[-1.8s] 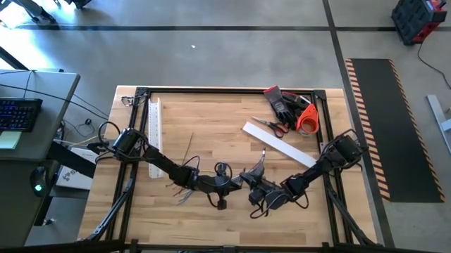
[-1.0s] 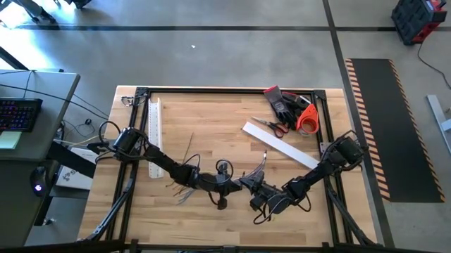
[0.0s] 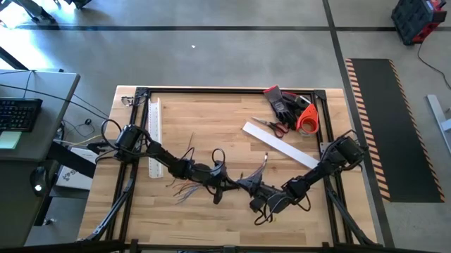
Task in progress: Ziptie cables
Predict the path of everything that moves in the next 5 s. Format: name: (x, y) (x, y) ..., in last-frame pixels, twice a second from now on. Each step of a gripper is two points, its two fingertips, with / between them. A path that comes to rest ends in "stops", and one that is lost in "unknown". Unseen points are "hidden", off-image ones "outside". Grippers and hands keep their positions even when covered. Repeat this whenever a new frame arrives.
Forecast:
black zip tie: (240, 181) (241, 181) (241, 181) (242, 182) (244, 181) (246, 178) stops
robot's right gripper: (238, 184)/(238, 182) (241, 175)/(241, 171) (240, 173)/(240, 173) (237, 172)/(237, 172) (234, 169)/(234, 168) (235, 163)/(237, 155) (255, 161)/(259, 153) (250, 161)/(255, 155) (251, 160)/(251, 159) (250, 161)/(250, 161) (244, 169)/(244, 169)

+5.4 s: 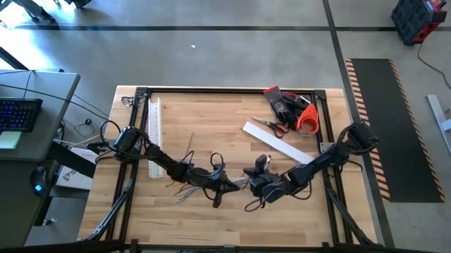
robot's right gripper: (243, 169)/(243, 169) (241, 170)/(241, 170) (240, 173)/(240, 173) (240, 174)/(240, 174) (240, 176)/(240, 176) (241, 175)/(241, 175) (240, 177)/(240, 177) (238, 179)/(238, 179) stops

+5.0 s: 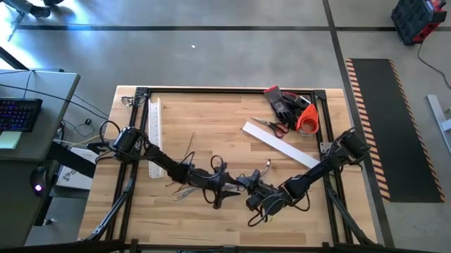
robot's left gripper: (241, 186)/(240, 194) (242, 187)/(242, 188) (243, 187)/(243, 187) (239, 183)/(239, 183) (238, 186)/(238, 186) stops

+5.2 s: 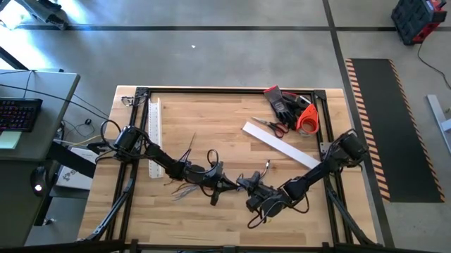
black zip tie: (240, 181) (239, 181) (246, 171) (247, 169) (247, 169) (246, 173) (241, 178) (238, 180) stops
robot's right gripper: (237, 180)/(237, 180) (235, 184)/(235, 184) (237, 183)/(236, 179) (251, 162)/(255, 155) (247, 163)/(251, 157) (245, 165)/(245, 165) (241, 170)/(241, 170) (236, 172)/(236, 172) stops

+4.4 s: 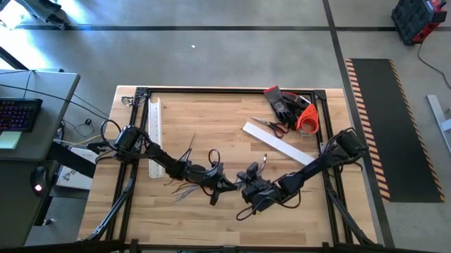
black zip tie: (238, 182) (238, 183) (237, 185) (237, 187) (238, 186) (245, 187) (250, 188) (246, 184) (243, 185) (244, 186) (245, 188)
robot's left gripper: (237, 188)/(237, 188) (237, 188)/(237, 188) (238, 189)/(238, 189) (238, 187)/(238, 187) (238, 187)/(238, 187) (247, 191)/(247, 191) (252, 190)/(252, 190) (248, 193)/(248, 193) (248, 192)/(248, 192) (244, 193)/(245, 197) (249, 193)/(247, 199)
robot's right gripper: (237, 174)/(237, 174) (237, 174)/(237, 174) (234, 182)/(234, 182) (234, 185)/(234, 185) (244, 182)/(244, 175) (252, 195)/(253, 184) (255, 201)/(259, 194) (248, 205)/(251, 197) (248, 200)/(249, 198) stops

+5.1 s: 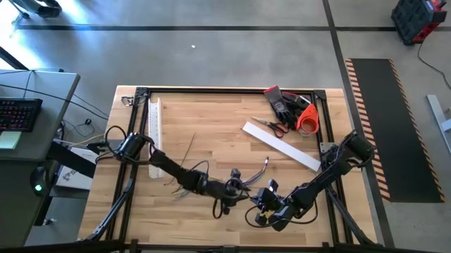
robot's left gripper: (250, 192)/(248, 198) (249, 195)/(248, 197) (248, 190)/(248, 190) (248, 190)/(248, 190) (248, 190)/(248, 190) (247, 190)/(247, 190) (247, 183)/(247, 183) (245, 180)/(245, 180) (246, 186)/(246, 186) stops
robot's right gripper: (250, 199)/(250, 199) (250, 199)/(250, 199) (253, 203)/(253, 203) (255, 206)/(255, 205) (250, 196)/(251, 191) (249, 192)/(249, 191) (263, 198)/(263, 198) (280, 216)/(280, 216) (252, 195)/(254, 189) (247, 191)/(248, 189) (261, 198)/(261, 198)

